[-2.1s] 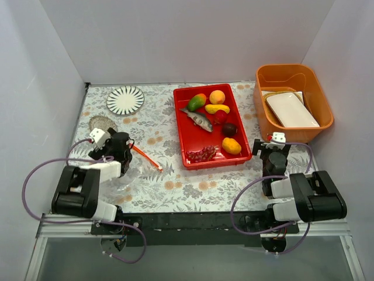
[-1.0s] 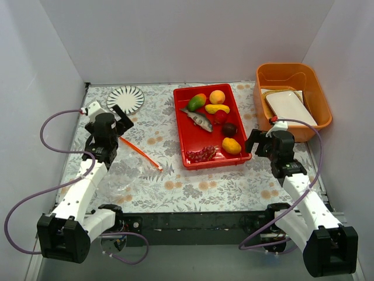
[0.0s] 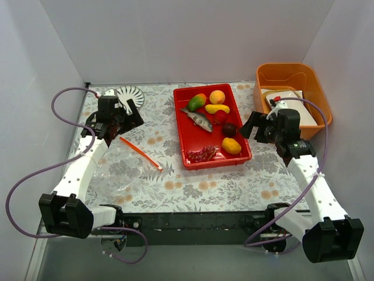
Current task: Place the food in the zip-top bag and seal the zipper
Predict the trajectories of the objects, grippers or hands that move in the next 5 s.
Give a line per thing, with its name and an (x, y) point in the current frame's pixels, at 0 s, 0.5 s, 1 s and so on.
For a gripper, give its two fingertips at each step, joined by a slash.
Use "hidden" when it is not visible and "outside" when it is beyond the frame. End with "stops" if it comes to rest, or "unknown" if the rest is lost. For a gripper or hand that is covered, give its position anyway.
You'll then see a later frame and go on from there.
clear zip-top bag with orange zipper: (122, 167) (122, 167) (122, 167) (122, 167) (122, 167) (123, 165) (127, 154) (130, 147) (132, 147) (133, 148) (135, 148)
robot's left gripper: (122, 129)/(142, 120) (124, 145)/(143, 137) (128, 146)/(145, 136) (131, 155)/(145, 145) (134, 157)/(145, 150) (138, 153)/(139, 152) (142, 145)/(143, 145) (147, 137)/(148, 137) (149, 136)/(150, 135) stops
robot's right gripper: (240, 129)/(257, 132) (227, 128)/(244, 130) (215, 129)/(231, 131) (210, 124)/(225, 123) (209, 127)/(224, 126) (208, 129)/(222, 127) (198, 135)/(211, 133) (173, 134)/(182, 131) (158, 132)/(167, 130) (154, 134)/(160, 132) (156, 135)/(156, 135)

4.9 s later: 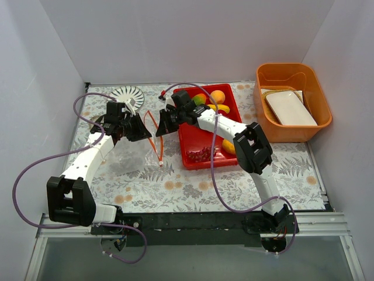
robot's left gripper: (150, 136)/(151, 135) (148, 137)/(152, 135) (144, 134)/(154, 129) (148, 134)/(158, 129) (146, 133)/(153, 129) (147, 130)/(148, 130) (135, 134)/(136, 134) (136, 127)/(137, 127) (139, 133)/(140, 132) (142, 135)/(143, 134) (143, 134)/(144, 133)
robot's right gripper: (156, 135)/(156, 135) (154, 135)/(154, 135) (154, 136)/(154, 136) (154, 137)/(154, 137) (154, 137)/(154, 137) (153, 136)/(153, 136) (159, 136)/(159, 136) (158, 138)/(163, 137) (171, 128)/(180, 126) (200, 120)/(210, 123) (205, 122)/(215, 126)

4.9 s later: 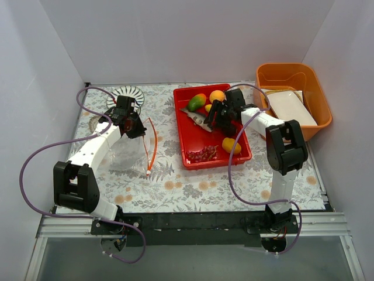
grey toy fish: (198, 119) (197, 119) (196, 119) (195, 118) (196, 121) (192, 126) (186, 138) (179, 143) (170, 143) (165, 143) (160, 143)
robot's left gripper: (143, 134)/(144, 133) (144, 134)/(145, 133) (145, 134)/(146, 133) (145, 134)/(146, 133) (145, 134)/(146, 133) (145, 134)/(146, 133) (145, 133)/(146, 133) (147, 131)/(148, 130) (148, 131)/(149, 131) (148, 132)/(148, 132) (155, 132)/(156, 131)
robot's right gripper: (205, 122)/(215, 126) (204, 121)/(212, 125) (203, 123)/(210, 126) (203, 126)/(204, 126) (204, 130)/(204, 130) (204, 135)/(204, 135) (201, 146)/(201, 146) (192, 152)/(192, 152) (182, 149)/(182, 149) (185, 144)/(185, 144) (175, 150)/(175, 150)

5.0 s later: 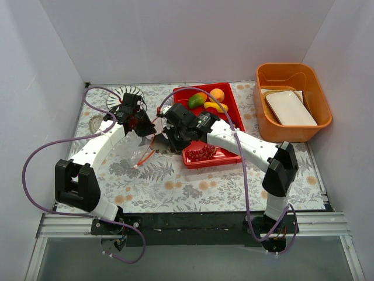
clear zip-top bag with orange zipper: (131, 146) (134, 148) (137, 149) (137, 149) (138, 150) (141, 151) (144, 150) (145, 148) (146, 145) (143, 140) (127, 117)
grey toy fish: (160, 143) (158, 142) (157, 140) (154, 140) (154, 140) (155, 142) (151, 153) (150, 152) (151, 150) (149, 146) (135, 124)
robot's left gripper: (155, 132)/(156, 131) (155, 132)/(156, 131) (158, 136)/(159, 135) (159, 133)/(159, 133) (159, 132)/(160, 131) (159, 135)/(160, 134) (161, 132)/(161, 132) (158, 129)/(159, 128) (153, 124)/(154, 123) (146, 123)/(146, 122) (105, 107)/(106, 106)
robot's right gripper: (174, 149)/(174, 149) (175, 147)/(175, 147) (173, 146)/(173, 146) (168, 148)/(168, 148) (169, 149)/(169, 149) (168, 149)/(168, 149) (162, 151)/(173, 148) (173, 139)/(183, 137) (170, 143)/(179, 141) (169, 143)/(169, 143) (143, 137)/(143, 137)

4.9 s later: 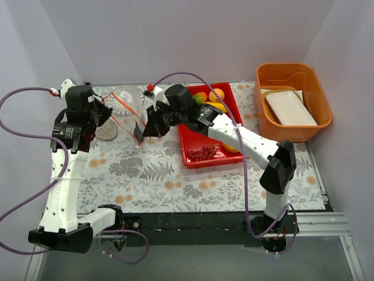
clear zip-top bag with orange zipper: (126, 114) (134, 140) (139, 147) (139, 147) (139, 147) (139, 146) (139, 146) (140, 147) stops
grey toy fish: (136, 120) (135, 153) (139, 162) stops
robot's left gripper: (106, 109)/(107, 108) (119, 120)/(119, 119) (139, 135)/(143, 131) (147, 144)/(155, 138) (146, 145)/(152, 140) (148, 143)/(149, 143) (146, 138)/(147, 138) (151, 142)/(152, 142) (152, 143)/(153, 143) stops
robot's right gripper: (144, 134)/(144, 134) (151, 145)/(151, 145) (158, 152)/(158, 152) (158, 151)/(158, 151) (159, 150)/(159, 150) (159, 149)/(159, 149) (172, 130)/(182, 128) (199, 149)/(215, 150) (199, 151)/(216, 154) (198, 146)/(208, 150) (199, 144)/(203, 145)

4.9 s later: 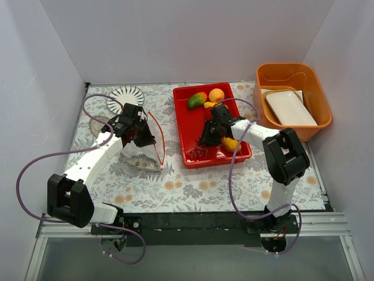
bunch of red grapes: (199, 149) (198, 140) (195, 130) (182, 120) (168, 124) (165, 129) (163, 134) (162, 138) (159, 141) (145, 147) (142, 149)
robot's left gripper: (154, 142)/(155, 142) (155, 142)/(156, 142) (155, 142)/(156, 142) (155, 142)/(156, 142) (155, 142)/(156, 142) (155, 142)/(156, 142) (155, 142)/(156, 141) (156, 138)/(157, 138) (154, 135)/(155, 135) (145, 130)/(146, 130) (153, 140)/(154, 139)
robot's right gripper: (199, 144)/(204, 145) (198, 143)/(202, 143) (198, 127)/(202, 127) (181, 114)/(185, 114) (168, 121)/(172, 121) (165, 124)/(168, 123) (161, 129)/(165, 128) (160, 136)/(163, 135) (156, 137)/(166, 131) (181, 117)/(195, 113) (210, 139)/(225, 135)

